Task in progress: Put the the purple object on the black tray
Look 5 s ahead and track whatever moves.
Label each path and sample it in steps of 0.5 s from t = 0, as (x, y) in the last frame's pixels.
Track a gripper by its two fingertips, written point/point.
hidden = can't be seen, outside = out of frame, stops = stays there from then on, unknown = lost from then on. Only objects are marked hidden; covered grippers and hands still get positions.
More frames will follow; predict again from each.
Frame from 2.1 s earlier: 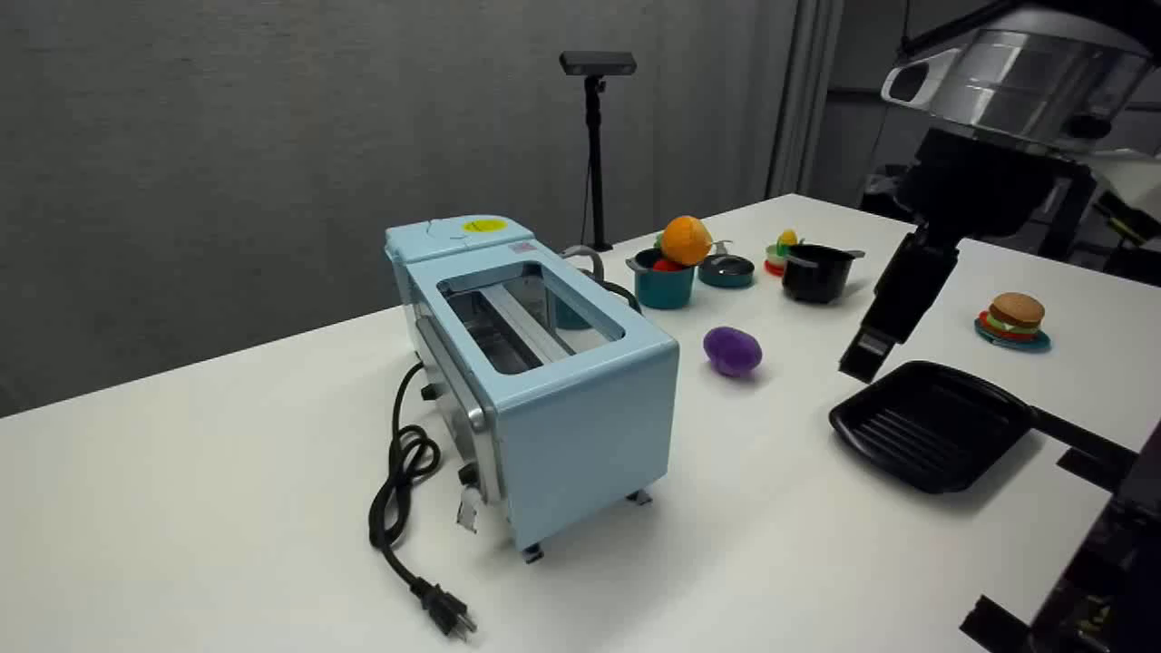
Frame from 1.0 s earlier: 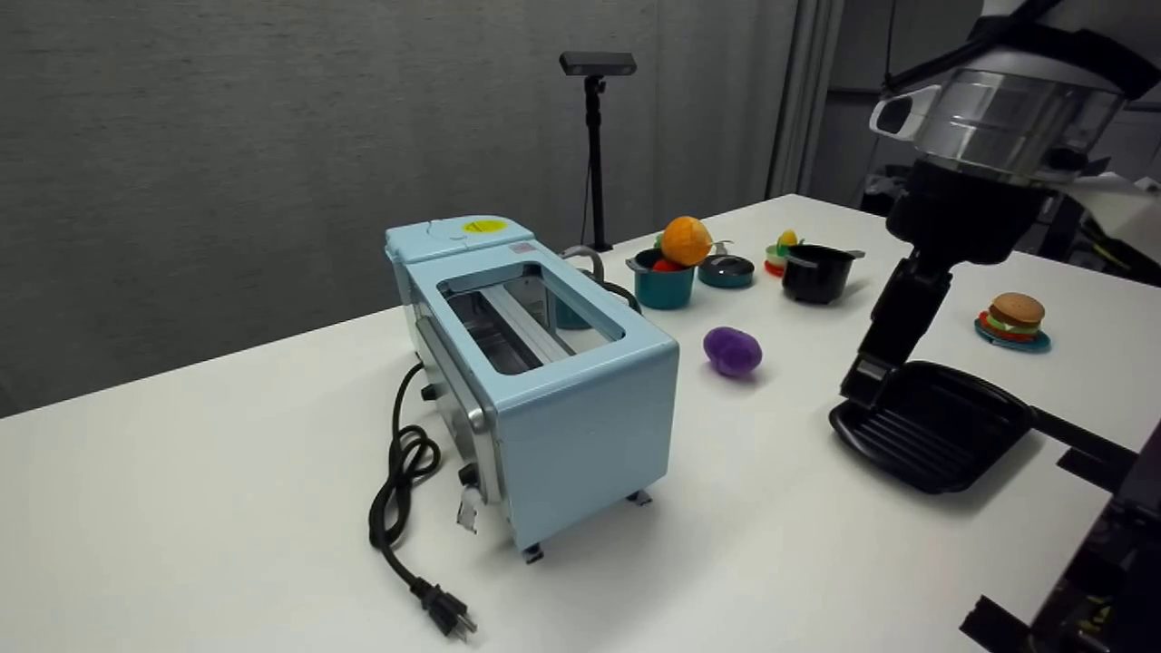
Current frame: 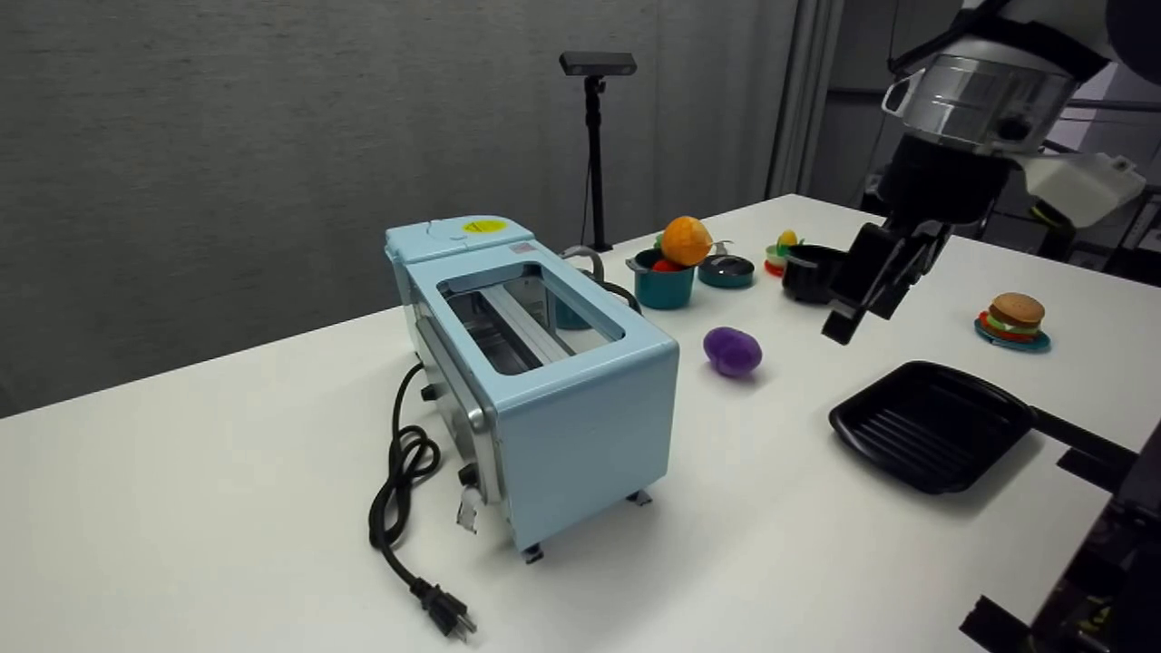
gripper: (876, 312)/(835, 335) (827, 302)/(780, 320) (802, 289)/(750, 302) (816, 282)/(761, 290) (810, 297)/(756, 307) (780, 310)/(729, 322) (757, 321)/(708, 333) (752, 323)/(703, 334) stops

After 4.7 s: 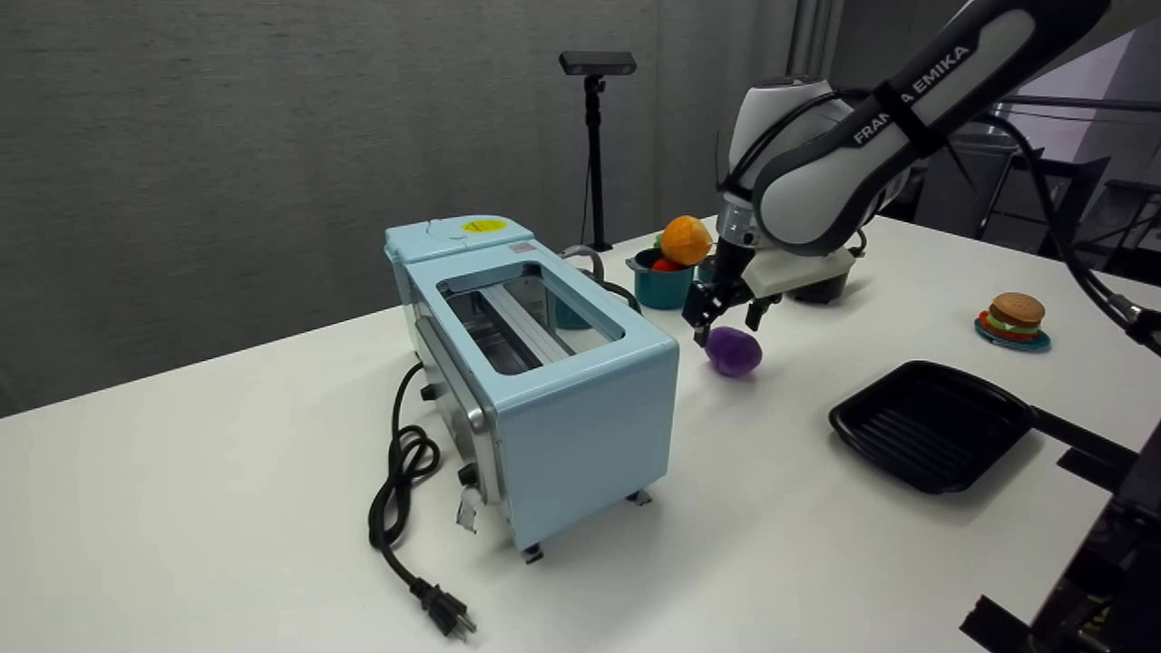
purple toy eggplant: (733, 352) (733, 352) (730, 353) (729, 354) (726, 355) (720, 357) (720, 353) (750, 348) (806, 341) (869, 335) (908, 327)
gripper: (749, 327)/(701, 342) (752, 332)/(704, 348) (746, 342)/(697, 356) (747, 342)/(698, 355) (741, 347)/(703, 358) (728, 353)/(715, 357) (726, 350)/(718, 352) (754, 344)/(746, 347) (811, 341)/(802, 344) (882, 331)/(873, 334) (931, 327)/(916, 331)

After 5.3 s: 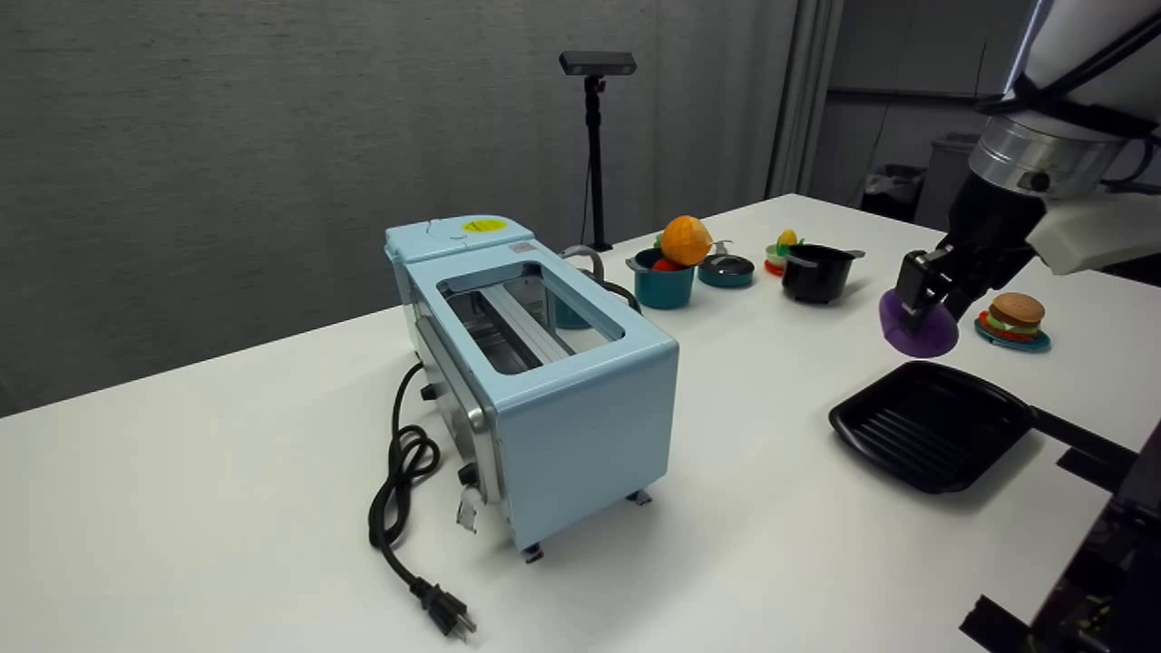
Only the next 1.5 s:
purple toy eggplant: (918, 323) (1037, 488) hidden hidden

